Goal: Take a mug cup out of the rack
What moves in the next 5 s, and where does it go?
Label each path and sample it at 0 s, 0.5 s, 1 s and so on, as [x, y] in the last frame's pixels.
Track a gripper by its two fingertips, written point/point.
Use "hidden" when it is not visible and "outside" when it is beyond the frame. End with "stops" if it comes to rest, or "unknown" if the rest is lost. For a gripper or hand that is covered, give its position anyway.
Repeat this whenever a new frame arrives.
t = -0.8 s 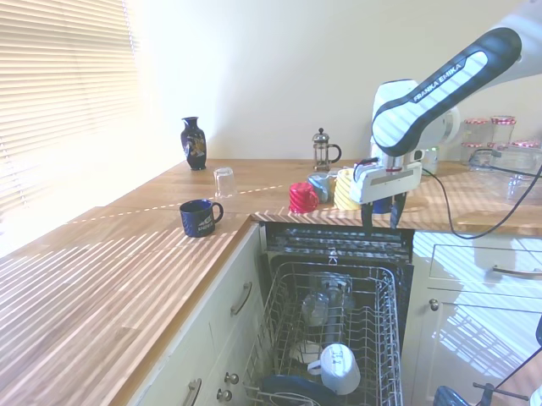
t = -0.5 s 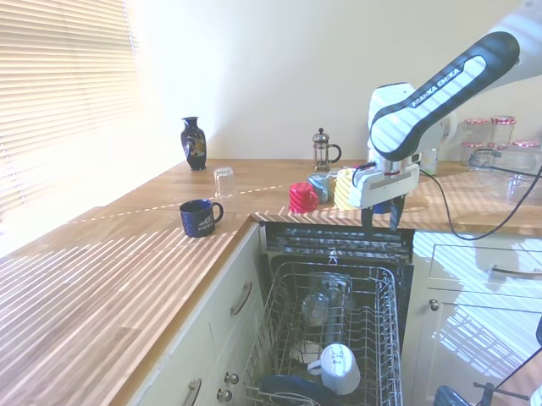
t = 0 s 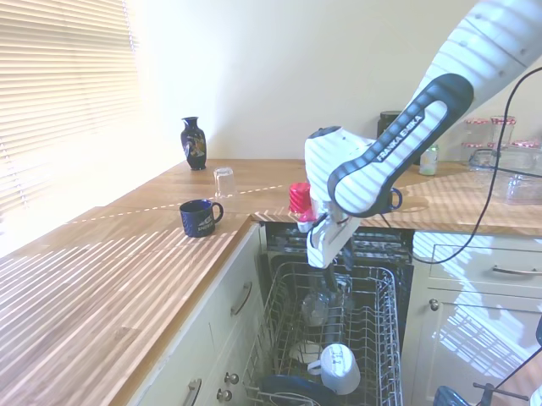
white mug: [337, 369] [337, 369] [337, 369] [337, 369] [337, 369] [338, 369] [340, 369] [340, 367] [337, 362] [341, 335] [346, 287]
gripper: [346, 272]/[332, 292] [309, 330]/[301, 359] [317, 341]/[314, 368] [312, 353]/[313, 380] [320, 354]/[323, 380] [321, 362]/[324, 387] [319, 367]/[320, 379] [320, 370]/[320, 375] [316, 364]/[317, 367] [317, 341]/[317, 343] [325, 297]/[325, 299]

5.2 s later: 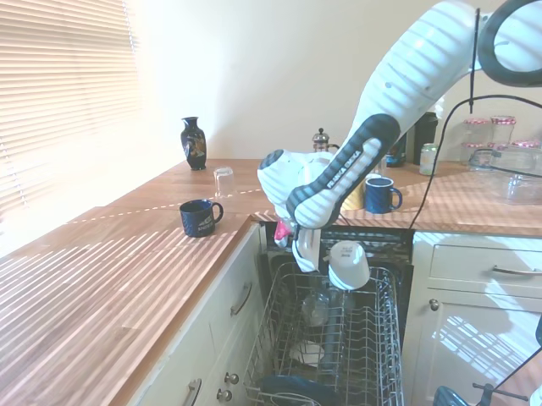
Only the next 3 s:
white mug: [347, 265] [365, 222] [361, 204] [366, 206] [370, 204] [369, 198] [365, 195]
dark blue mug with white rim: [382, 195] [382, 195] [382, 195] [382, 195] [386, 191] [390, 190] [391, 189]
gripper: [326, 265]/[326, 267] [345, 222]/[344, 224] [343, 206]/[343, 207] [350, 207]/[349, 208] [355, 205]/[354, 206] [354, 201]/[353, 202] [350, 198]/[349, 199]

